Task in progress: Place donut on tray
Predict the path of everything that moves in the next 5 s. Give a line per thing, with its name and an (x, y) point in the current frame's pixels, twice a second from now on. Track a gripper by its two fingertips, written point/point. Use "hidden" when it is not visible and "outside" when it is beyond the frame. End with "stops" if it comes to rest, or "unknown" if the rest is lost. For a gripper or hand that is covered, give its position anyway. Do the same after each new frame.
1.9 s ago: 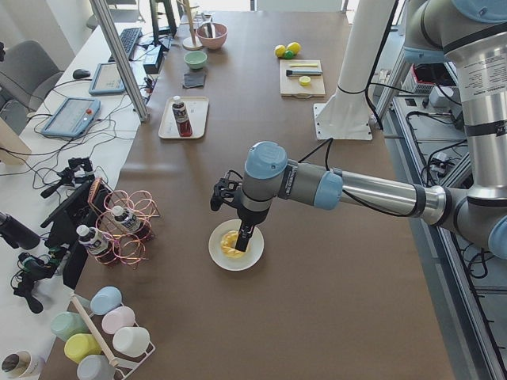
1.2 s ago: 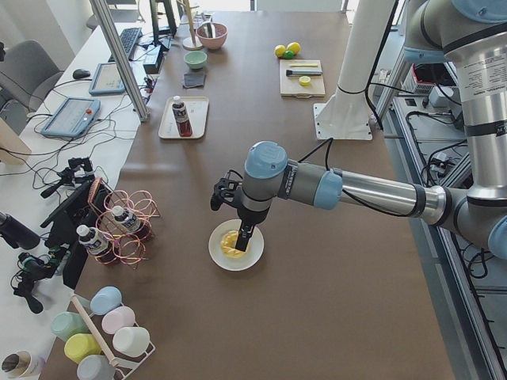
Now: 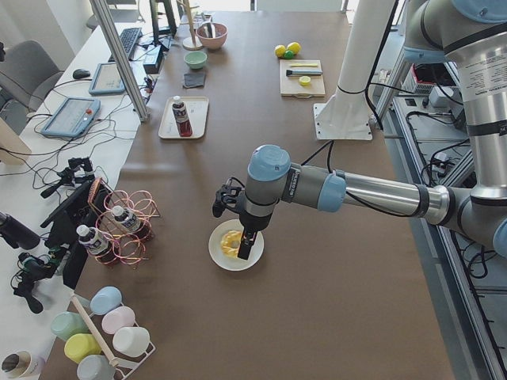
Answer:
white round plate: (236, 245) (236, 245) (236, 245) (236, 245) (236, 245) (236, 245) (236, 245) (236, 245) (236, 244) (235, 244) (230, 226)
robot's left gripper: (243, 257)/(252, 231) (244, 257)/(253, 231) (244, 257)/(253, 232) (239, 271)/(249, 245) (230, 280)/(237, 255) (225, 276)/(231, 252) (225, 276)/(230, 253) (227, 278)/(231, 258) (228, 278)/(231, 262) (230, 276)/(231, 265) (228, 261)/(228, 260)

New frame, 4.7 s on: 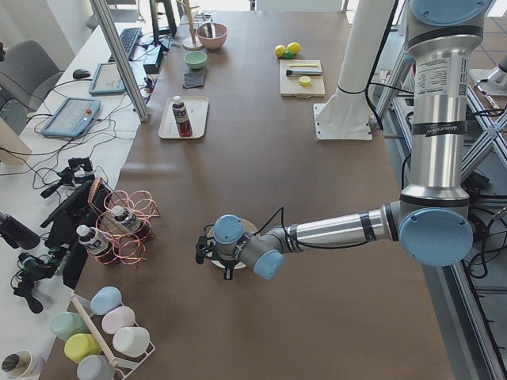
white round plate: (235, 244) (226, 213) (219, 182) (219, 155) (219, 127) (221, 105) (227, 94) (230, 90) (233, 87) stops
yellow glazed donut: hidden hidden hidden hidden hidden (222, 107) (228, 96) (232, 93) (235, 89) stops
robot's left gripper: (230, 270)/(230, 268) (227, 249)/(227, 249) (217, 207)/(217, 206) (217, 163)/(217, 162) (222, 138)/(222, 137) (234, 116)/(234, 116) (240, 105)/(240, 105) (245, 99)/(245, 99) stops
robot's right gripper: (252, 9)/(249, 4) (252, 9)/(249, 3) (251, 9)/(248, 3) (251, 9)/(248, 3) (249, 11)/(247, 6) (242, 25)/(243, 19) (241, 47)/(244, 42) (244, 64)/(249, 60) (246, 70)/(251, 67) (247, 72)/(250, 70) (247, 72)/(250, 70)

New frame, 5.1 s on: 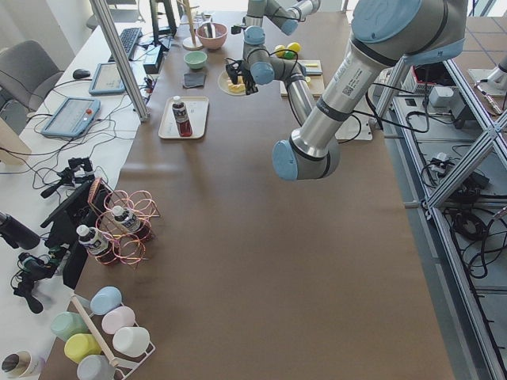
white round plate: (234, 83) (233, 84) (232, 84) (230, 85) (212, 91) (195, 98) (186, 104) (184, 110) stops
yellow glazed donut: (236, 85) (235, 86) (233, 87) (231, 87) (212, 94) (193, 100) (184, 106) (181, 112) stops
robot's left gripper: (248, 96)/(247, 95) (248, 95)/(248, 94) (248, 96)/(247, 95) (250, 108)/(243, 94) (252, 111)/(245, 96) (252, 109)/(245, 94) (252, 110)/(245, 94) (247, 122)/(242, 106) (239, 140)/(238, 124) (231, 160)/(234, 143) (224, 187)/(232, 168)
robot's right gripper: (247, 72)/(250, 70) (248, 71)/(249, 71) (249, 72)/(249, 72) (241, 77)/(241, 77) (219, 85)/(220, 85) (205, 91)/(206, 90) (197, 98)/(197, 98) (198, 104)/(199, 103) (195, 103)/(200, 103) (194, 87)/(207, 84) (206, 57)/(215, 53)

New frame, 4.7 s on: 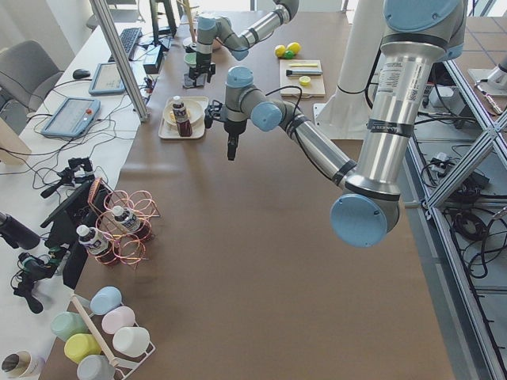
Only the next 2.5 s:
robot's left gripper: (228, 171)/(233, 153) (220, 202)/(230, 182) (218, 233)/(231, 211) (226, 251)/(240, 228) stops
robot's right gripper: (199, 75)/(210, 71) (214, 42)/(220, 38) (235, 20)/(237, 16) (248, 11)/(248, 6) (254, 2)/outside outside

